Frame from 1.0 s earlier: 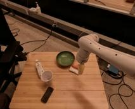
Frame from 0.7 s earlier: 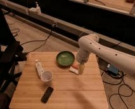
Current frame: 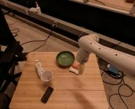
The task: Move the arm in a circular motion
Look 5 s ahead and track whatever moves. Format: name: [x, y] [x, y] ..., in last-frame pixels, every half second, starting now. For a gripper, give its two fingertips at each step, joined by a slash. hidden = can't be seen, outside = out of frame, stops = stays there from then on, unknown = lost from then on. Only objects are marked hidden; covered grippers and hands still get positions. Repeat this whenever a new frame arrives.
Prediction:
robot's right gripper: [80, 74]/[77, 61] [80, 74]/[77, 61] [79, 71]/[78, 64] [81, 65]/[81, 64] [71, 60]/[71, 60] [62, 69]/[61, 68] [73, 78]/[73, 77] [85, 71]/[84, 70] [75, 64]/[74, 63] [63, 71]/[62, 70] [68, 80]/[68, 79]

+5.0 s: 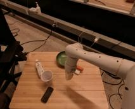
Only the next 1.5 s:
robot's right gripper: [68, 80]/[68, 79] [79, 72]/[79, 71] [67, 67]/[67, 66] [62, 75]/[62, 74]

